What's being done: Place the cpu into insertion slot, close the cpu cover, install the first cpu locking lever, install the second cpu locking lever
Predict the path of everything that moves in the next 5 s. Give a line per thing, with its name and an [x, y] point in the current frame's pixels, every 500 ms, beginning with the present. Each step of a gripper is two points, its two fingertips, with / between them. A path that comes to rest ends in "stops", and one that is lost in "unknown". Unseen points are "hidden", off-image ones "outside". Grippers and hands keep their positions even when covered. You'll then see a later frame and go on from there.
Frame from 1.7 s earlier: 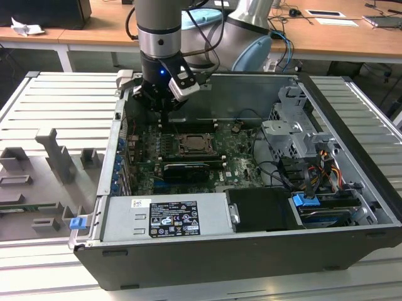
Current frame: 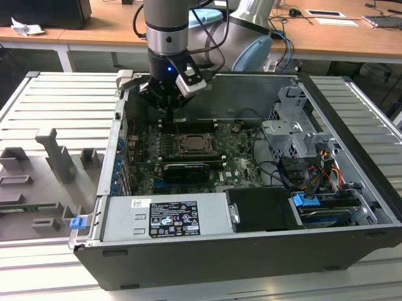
metal cpu locking lever: [177, 128] [178, 128] [178, 127] [178, 127] [179, 127] [179, 127] [180, 127] [182, 127] [190, 128] stops
gripper: [170, 122]/[170, 122] [171, 122]/[171, 122] [173, 122]/[172, 122] [173, 122]/[173, 122] [174, 122]/[174, 122] [175, 122]/[175, 122] [176, 122]/[176, 122] [177, 122]/[176, 122] [179, 123]/[179, 123] stops

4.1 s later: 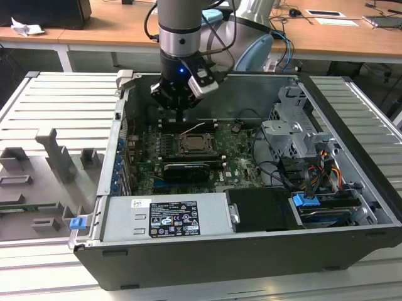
gripper: [179, 123]/[179, 123] [179, 120]/[179, 120] [180, 124]/[179, 124] [180, 127]/[180, 127] [180, 128]/[180, 128] [180, 129]/[180, 129] [180, 130]/[180, 130] [180, 130]/[180, 130] [180, 130]/[180, 130] [181, 129]/[181, 129] [184, 129]/[184, 129]

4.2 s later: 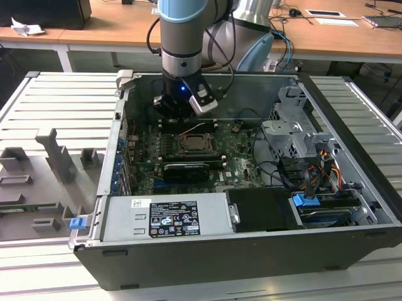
gripper: [180, 130]/[180, 130] [183, 129]/[182, 129] [185, 129]/[185, 129] [186, 130]/[186, 130] [187, 130]/[187, 130] [188, 130]/[188, 130] [193, 129]/[192, 129] [195, 130]/[195, 130] stops

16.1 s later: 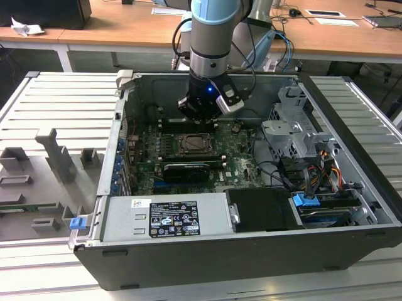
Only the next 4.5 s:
gripper: [202, 131]/[201, 131] [202, 133]/[201, 133] [202, 133]/[202, 133] [202, 132]/[202, 132] [202, 133]/[202, 133] [203, 136]/[203, 136] [203, 137]/[203, 137] [204, 135]/[203, 135] [204, 137]/[204, 137] [205, 143]/[205, 143]

